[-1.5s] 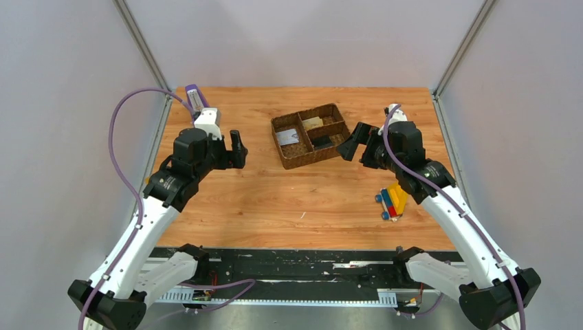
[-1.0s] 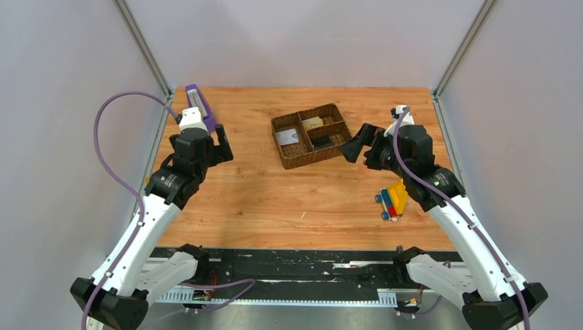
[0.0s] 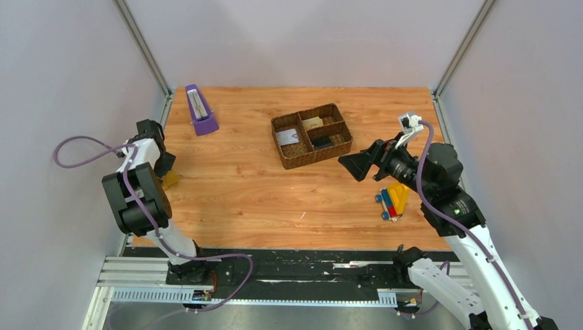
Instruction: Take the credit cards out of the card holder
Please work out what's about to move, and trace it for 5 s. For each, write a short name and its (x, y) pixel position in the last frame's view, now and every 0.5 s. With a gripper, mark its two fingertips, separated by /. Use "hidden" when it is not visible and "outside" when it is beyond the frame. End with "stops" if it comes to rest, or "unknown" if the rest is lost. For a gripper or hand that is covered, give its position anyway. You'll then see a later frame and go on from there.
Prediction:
yellow card holder: (167, 180) (167, 180) (167, 180) (167, 180) (167, 180) (171, 181) (196, 182) (232, 191) (253, 199) (254, 200) (261, 201)
robot's left gripper: (159, 185)/(167, 170) (163, 185)/(170, 173) (179, 180)/(185, 171) (175, 179)/(184, 169) (164, 186)/(172, 177) (173, 183)/(174, 182) (204, 185)/(204, 185) (241, 193)/(241, 193) (249, 184)/(258, 178) (230, 188)/(242, 184) (242, 203)/(251, 200)
robot's right gripper: (340, 157)/(360, 151) (342, 158)/(362, 151) (345, 160)/(366, 152) (347, 162)/(367, 153) (349, 161)/(371, 152) (352, 160)/(375, 151) (353, 160)/(376, 152) (352, 162)/(375, 154) (348, 162)/(370, 159) (340, 168)/(359, 171) (337, 173)/(354, 177)

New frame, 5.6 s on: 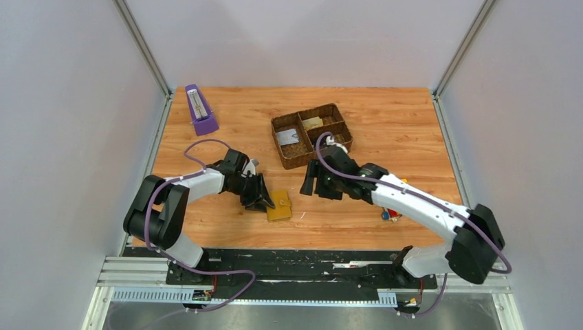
robot's left gripper: (267, 210)/(274, 206) (265, 207)/(272, 204) (264, 209)/(271, 206) (262, 208)/(272, 204) (265, 196)/(278, 191) (269, 196)/(282, 190) (268, 198)/(278, 194) (270, 202)/(274, 200) stops
robot's right gripper: (302, 192)/(320, 194) (279, 203)/(297, 204) (285, 202)/(291, 202) (295, 198)/(297, 198) (292, 195)/(294, 195) (291, 194)/(292, 194) (297, 196)/(298, 196) (312, 203)/(313, 203) (307, 200)/(315, 201) (287, 188)/(296, 189) (280, 201)/(289, 202)

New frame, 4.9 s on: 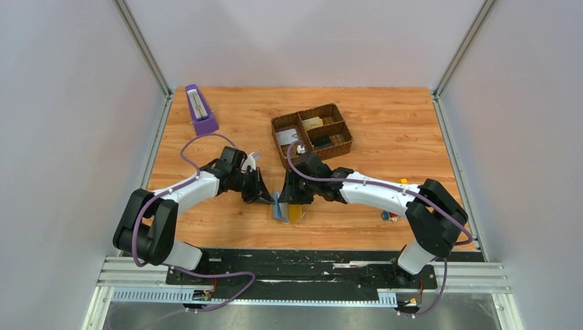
robot's right gripper: (280, 200)/(289, 201) (285, 206)/(293, 207) (298, 203)/(306, 204) (277, 195)/(284, 196) (276, 205)/(284, 206) (279, 207)/(285, 207) (292, 211)/(299, 211) (282, 201)/(289, 202) (276, 207)/(283, 208) (277, 209)/(284, 210) (283, 208)/(290, 209)

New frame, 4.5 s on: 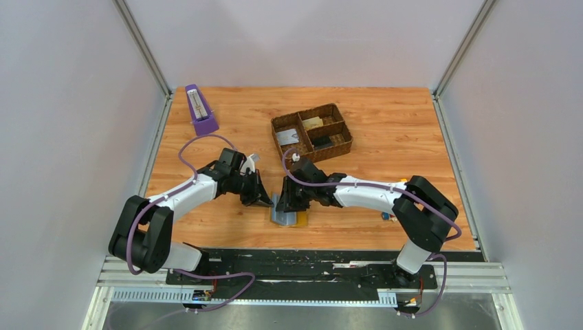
robot's left gripper: (273, 205)/(273, 205) (273, 205)/(273, 205) (272, 206)/(272, 206) (272, 207)/(272, 207) (261, 201)/(268, 199) (275, 203)/(279, 201) (281, 207)/(284, 205) (284, 210)/(287, 208) (285, 209)/(287, 208) (286, 209)/(286, 209) (281, 211)/(281, 211)
robot's right gripper: (277, 209)/(284, 210) (284, 208)/(290, 209) (297, 211)/(303, 211) (291, 203)/(296, 203) (294, 214)/(298, 214) (296, 216)/(300, 217) (297, 217)/(300, 217) (297, 217)/(301, 218) stops

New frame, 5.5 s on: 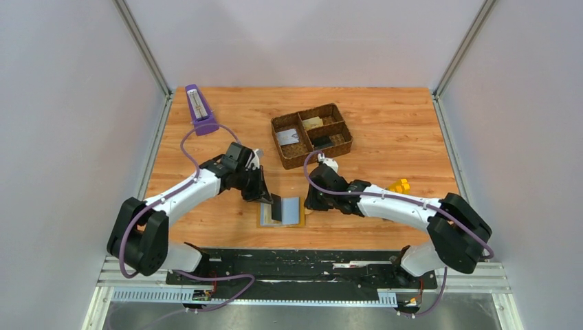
black credit card: (276, 207) (281, 200) (285, 194) (285, 188) (289, 184) (296, 179) (298, 171) (299, 165) (298, 169) (297, 181) (296, 195)
robot's left gripper: (272, 202)/(272, 202) (271, 198)/(271, 198) (280, 189)/(280, 189) (279, 183)/(279, 183) (272, 179)/(278, 178) (271, 174)/(280, 177) (278, 165)/(286, 166) (281, 164)/(288, 163) (285, 161)/(285, 161) (287, 172)/(287, 172) (289, 187)/(289, 187)
robot's right gripper: (305, 204)/(309, 205) (296, 193)/(301, 189) (285, 212)/(292, 198) (290, 200)/(290, 199) (300, 188)/(301, 187) (305, 183)/(305, 182) (305, 173)/(306, 173) (307, 173)/(307, 173) (304, 179)/(305, 179) (313, 179)/(321, 173) (305, 181)/(309, 176)

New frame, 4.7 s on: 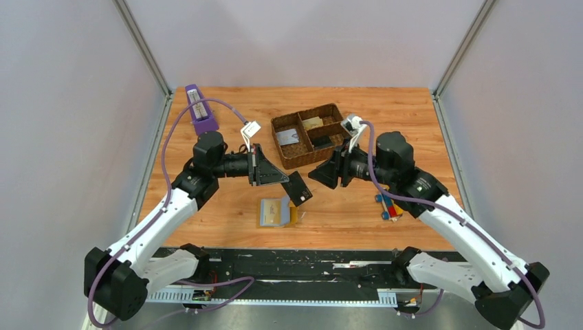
black credit card: (297, 189) (296, 199) (295, 202) (294, 202) (315, 165) (328, 144) (331, 139) (329, 141) (327, 141) stops
robot's left gripper: (289, 178)/(289, 178) (289, 189)/(289, 189) (289, 190)/(289, 190) (288, 190)/(288, 190) (273, 176)/(286, 183) (248, 170)/(268, 178) (243, 175)/(264, 182) stops
robot's right gripper: (309, 174)/(316, 168) (301, 186)/(304, 182) (297, 187)/(298, 185) (295, 184)/(296, 184) (321, 150)/(321, 150) (344, 127)/(345, 128) (340, 134)/(341, 134) (341, 134)/(341, 135) (339, 136)/(339, 137) (336, 132)/(337, 135) (332, 132)/(334, 135)

